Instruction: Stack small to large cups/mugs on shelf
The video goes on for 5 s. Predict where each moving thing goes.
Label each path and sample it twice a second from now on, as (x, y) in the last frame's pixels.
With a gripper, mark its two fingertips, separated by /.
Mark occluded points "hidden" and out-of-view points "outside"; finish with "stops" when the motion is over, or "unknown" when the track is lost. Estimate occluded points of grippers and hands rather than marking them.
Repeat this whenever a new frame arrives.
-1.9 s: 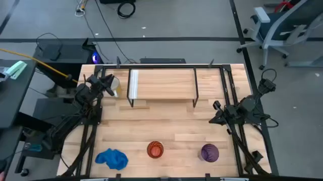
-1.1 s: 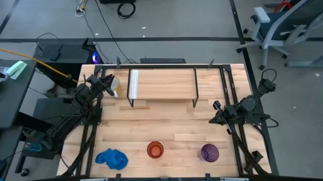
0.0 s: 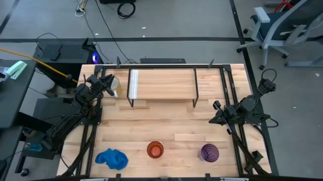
robot's left gripper: (112, 75)/(114, 76) (112, 75)/(114, 76) (112, 74)/(114, 76) (112, 74)/(114, 75) (112, 73)/(113, 75) (111, 73)/(112, 73) (112, 74)/(113, 75) (100, 62)/(101, 64) (103, 63)/(105, 64) (102, 71)/(105, 72) (101, 75)/(105, 76)
robot's right gripper: (210, 122)/(209, 122) (210, 122)/(209, 122) (210, 123)/(210, 123) (210, 123)/(210, 123) (217, 116)/(217, 116) (226, 107)/(226, 107) (226, 108)/(225, 108) (224, 106)/(224, 106) (222, 104)/(222, 104) (218, 106)/(218, 105) (216, 108)/(216, 107)

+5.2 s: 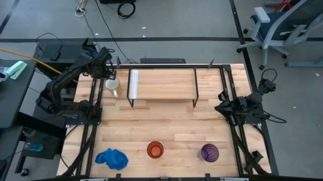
yellow mug with white handle: (114, 86) (114, 86) (114, 86) (114, 86) (113, 85) (111, 84) (107, 79) (107, 77) (120, 81) (139, 96) (151, 107)
robot's left gripper: (101, 77)/(106, 78) (103, 80)/(108, 81) (104, 83)/(108, 83) (106, 83)/(107, 83) (106, 83)/(107, 83) (105, 83)/(105, 83) (99, 76)/(100, 76) (98, 73)/(99, 73) (112, 74)/(113, 75) (135, 88)/(136, 89) (148, 99)/(148, 100)

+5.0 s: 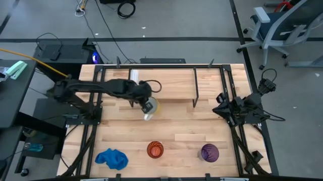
yellow mug with white handle: (151, 107) (155, 113) (158, 117) stops
robot's left gripper: (148, 99)/(148, 100) (152, 106)/(152, 107) (154, 112)/(154, 112) (153, 111)/(155, 113) (153, 109)/(156, 112) (139, 114)/(142, 117) (139, 131)/(142, 136) (146, 137)/(148, 141) (147, 140)/(150, 144) stops
robot's right gripper: (213, 111)/(213, 110) (213, 112)/(212, 111) (212, 113)/(211, 112) (211, 113)/(211, 112) (211, 114)/(210, 113) (210, 115)/(210, 114) (211, 116)/(210, 115) (211, 118)/(211, 117) stops

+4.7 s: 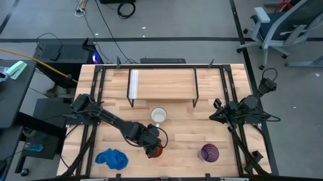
orange plastic cup: (154, 149) (152, 150) (150, 155) (152, 128) (151, 83) (146, 72) (143, 75) stops
robot's left gripper: (149, 141)/(152, 145) (150, 142)/(150, 143) (149, 150)/(149, 150) (150, 119)/(150, 120) (148, 75)/(148, 75) (140, 65)/(140, 65) (136, 71)/(136, 71) (133, 70)/(134, 70) (134, 71)/(134, 71) stops

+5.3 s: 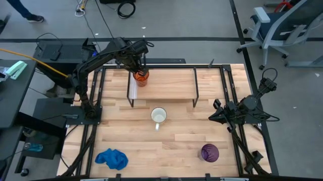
robot's left gripper: (135, 72)/(136, 73) (135, 72)/(136, 73) (134, 71)/(137, 73) (133, 72)/(138, 74) (130, 69)/(134, 71) (122, 67)/(126, 69) (121, 87)/(125, 90) (122, 112)/(125, 114) (133, 114)/(136, 116) (150, 108)/(152, 110) (150, 107)/(153, 109)

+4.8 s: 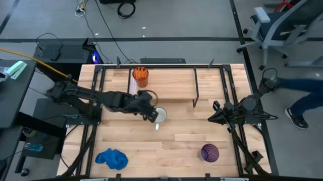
yellow mug with white handle: (159, 116) (159, 116) (159, 116) (160, 116) (162, 117) (163, 117) (163, 117) (163, 117) (164, 121) (159, 128) (158, 129)
robot's left gripper: (153, 107)/(156, 109) (152, 112)/(155, 114) (149, 110)/(153, 111) (151, 112)/(154, 114) (155, 112)/(158, 114) (155, 111)/(158, 113) (156, 110)/(159, 112) (159, 109)/(161, 110) (159, 116)/(160, 116) (152, 123)/(152, 123) (149, 124)/(152, 126)

